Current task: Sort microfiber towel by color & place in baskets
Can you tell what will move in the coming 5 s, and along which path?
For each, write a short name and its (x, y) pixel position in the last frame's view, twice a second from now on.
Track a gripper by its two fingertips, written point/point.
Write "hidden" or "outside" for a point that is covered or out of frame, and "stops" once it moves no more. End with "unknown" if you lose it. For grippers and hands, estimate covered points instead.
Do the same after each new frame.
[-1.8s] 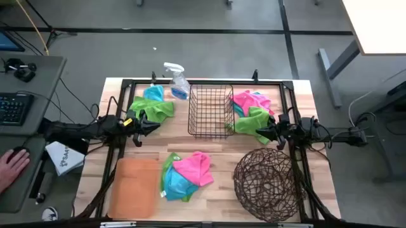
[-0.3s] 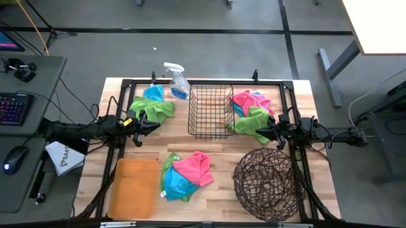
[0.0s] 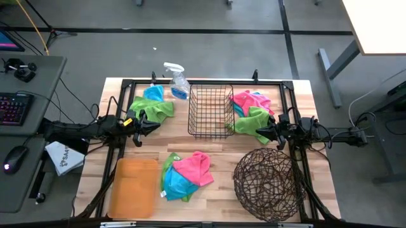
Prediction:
robot's right gripper: (256, 131)/(256, 131) (256, 131)/(256, 131) (256, 131)/(256, 131) (256, 131)/(256, 131) (256, 131)/(256, 131) (256, 131)/(256, 131) (256, 131)/(256, 131) (256, 131)/(256, 131) (256, 131)/(256, 131) (256, 131)/(256, 131) (274, 97)/(274, 97)

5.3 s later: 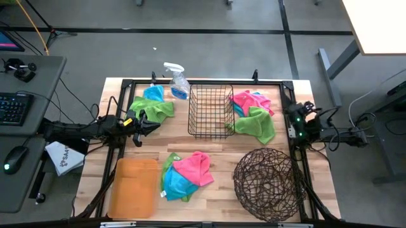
green towel: (255, 125) (255, 125) (255, 125) (256, 125) (257, 126) (253, 135) (259, 158) (270, 191) stops
robot's right gripper: (280, 93)/(280, 93) (263, 95)/(265, 95) (259, 108)/(269, 109) (256, 113)/(266, 114) (266, 116)/(267, 116) (266, 110)/(267, 110) (275, 163)/(275, 163) (278, 184)/(278, 184) (276, 190)/(278, 183) (246, 165)/(249, 152) (223, 133)/(228, 122)

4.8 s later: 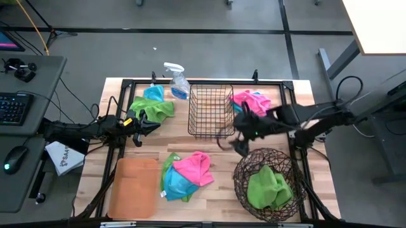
green towel: (150, 113) (150, 113) (150, 113) (150, 113) (150, 114) (150, 114) (155, 101) (172, 92) (191, 104) (197, 101) (211, 105)
robot's left gripper: (160, 125)/(160, 125) (148, 105)/(148, 105) (150, 106)/(154, 110) (147, 107)/(154, 110) (143, 108)/(150, 111) (146, 116)/(151, 118) (153, 94)/(153, 94) (169, 88)/(169, 88) (188, 94)/(188, 94) (194, 87)/(194, 87) (190, 80)/(191, 84)
robot's right gripper: (229, 142)/(233, 130) (224, 131)/(229, 120) (223, 123)/(229, 112) (223, 120)/(229, 109) (224, 121)/(230, 110) (224, 121)/(230, 110) (218, 120)/(223, 108) (199, 114)/(201, 99) (191, 106)/(196, 91) (188, 108)/(192, 93) (203, 106)/(203, 106)

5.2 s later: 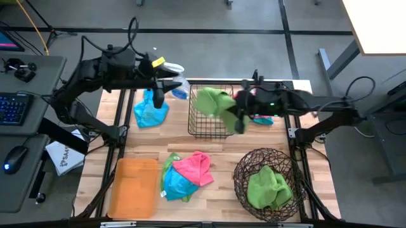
green towel: (219, 107) (255, 144) (266, 184) (268, 186) (268, 185) (266, 184) stops
robot's left gripper: (178, 74)/(181, 82) (175, 88)/(179, 97) (178, 94)/(179, 100) (176, 89)/(177, 96) (176, 90)/(176, 97) (175, 117)/(178, 121) (178, 120)/(181, 126) (170, 142)/(175, 147) (172, 150)/(177, 155) (170, 153)/(173, 157) (173, 156)/(173, 156)
robot's right gripper: (220, 106)/(220, 106) (254, 149)/(254, 148) (277, 178)/(277, 178) (263, 180)/(263, 180) (269, 192)/(272, 183) (258, 179)/(262, 166) (273, 187)/(278, 173) (263, 172)/(271, 158) (260, 170)/(268, 157) stops

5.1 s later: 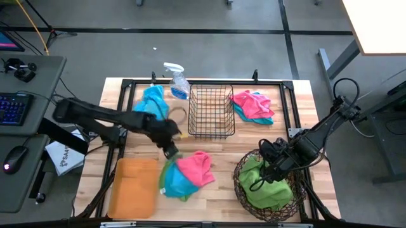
green towel: (176, 175) (171, 152) (175, 129) (197, 112) (199, 107) (224, 131) (271, 171) (267, 177) (264, 182) stops
blue towel: (180, 180) (181, 169) (181, 161) stops
pink towel: (197, 168) (201, 165) (204, 162) stops
robot's left gripper: (174, 151)/(174, 151) (157, 133)/(157, 133) (177, 96)/(177, 96) (194, 75)/(194, 75) (196, 70)/(196, 71) (185, 67)/(187, 74) (176, 63)/(181, 70) (187, 92)/(189, 99) (185, 111)/(186, 118) (177, 109)/(180, 117) (150, 108)/(155, 114)
robot's right gripper: (259, 168)/(266, 155) (252, 168)/(258, 154) (225, 138)/(230, 121) (202, 107)/(210, 90) (201, 105)/(202, 102) (239, 109)/(239, 109) (272, 153)/(272, 153) (275, 181)/(275, 181) (271, 190)/(273, 189) (280, 190)/(284, 179) (259, 166)/(265, 156)

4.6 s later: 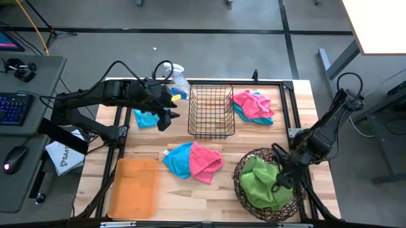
blue towel: (151, 108) (151, 108) (151, 108) (152, 111) (161, 107) (196, 97) (211, 104) (213, 118) (214, 122) stops
robot's left gripper: (176, 107)/(179, 115) (149, 114)/(155, 118) (147, 110)/(153, 113) (151, 115)/(154, 118) (155, 112)/(155, 112) (193, 95)/(193, 95) (201, 106)/(201, 106) (211, 111)/(213, 116) (193, 124)/(196, 133) (180, 152)/(182, 162) (181, 155)/(183, 165)
robot's right gripper: (277, 185)/(282, 174) (256, 163)/(262, 153) (244, 152)/(249, 142) (244, 152)/(249, 141) (240, 150)/(243, 139) (238, 121)/(242, 111) (239, 110)/(243, 99) stops

